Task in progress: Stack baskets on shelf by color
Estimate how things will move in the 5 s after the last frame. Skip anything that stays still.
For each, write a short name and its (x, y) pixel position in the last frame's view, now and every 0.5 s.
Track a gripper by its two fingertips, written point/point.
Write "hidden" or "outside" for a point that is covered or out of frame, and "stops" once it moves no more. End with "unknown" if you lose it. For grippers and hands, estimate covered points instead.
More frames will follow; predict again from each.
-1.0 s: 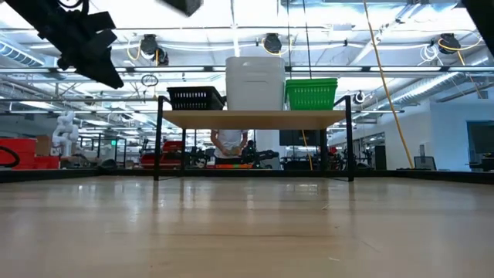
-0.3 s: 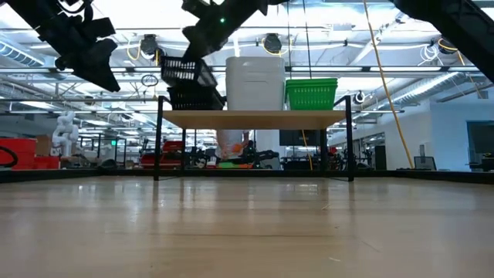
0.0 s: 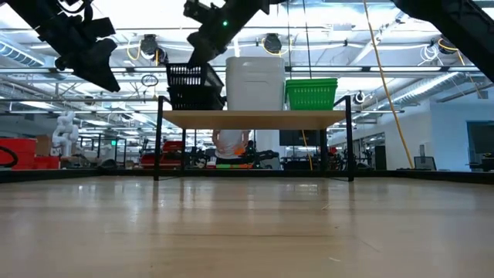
black plastic basket: (194, 77) (196, 82) (195, 95) stops
left gripper: (113, 91)/(120, 89) (111, 93)/(117, 90) (111, 93)/(117, 90) (136, 76)/(140, 73) (163, 59)/(164, 54) (149, 76)/(150, 71) (132, 73)/(133, 67) (126, 76)/(126, 71) (127, 83)/(127, 77) stops
right gripper: (188, 68)/(191, 67) (191, 73)/(195, 72) (194, 54)/(201, 51) (225, 2)/(231, 0) (355, 38)/(364, 25) (378, 43)/(391, 32) (387, 44)/(400, 32) (383, 65)/(394, 55) (385, 39)/(397, 29) stops

